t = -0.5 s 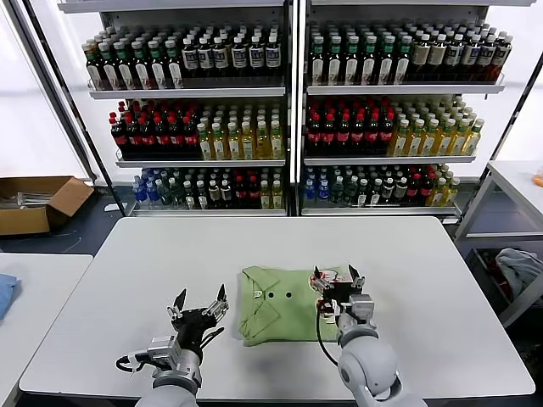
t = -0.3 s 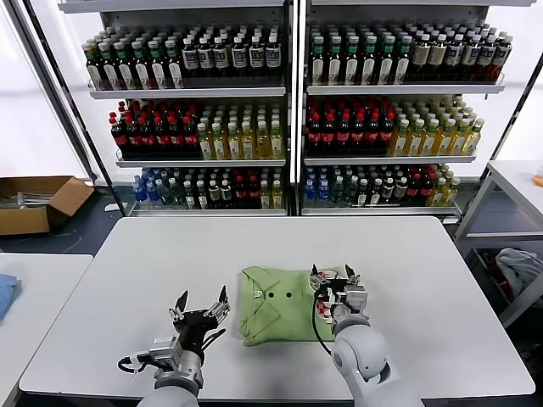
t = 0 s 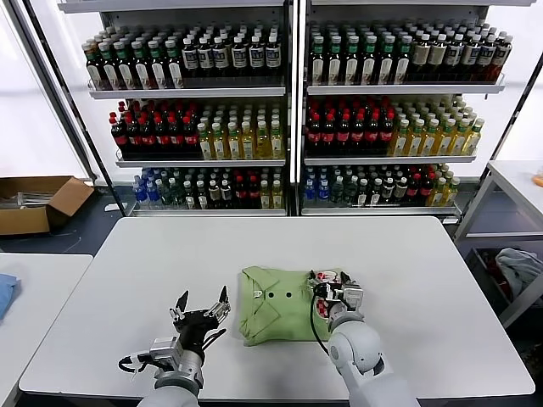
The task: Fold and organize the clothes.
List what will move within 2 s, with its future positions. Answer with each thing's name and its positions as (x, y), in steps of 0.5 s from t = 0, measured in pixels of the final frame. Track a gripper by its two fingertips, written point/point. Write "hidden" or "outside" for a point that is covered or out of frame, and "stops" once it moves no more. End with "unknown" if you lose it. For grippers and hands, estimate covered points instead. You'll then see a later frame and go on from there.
robot's left gripper: (189, 292)/(225, 287) (190, 293)/(225, 288) (182, 285)/(218, 279) (176, 276)/(213, 270) (167, 272)/(205, 267)
robot's right gripper: (342, 273)/(312, 271) (339, 279)/(310, 276) (380, 253)/(346, 254) (416, 282)/(379, 280) (424, 290)/(386, 287)

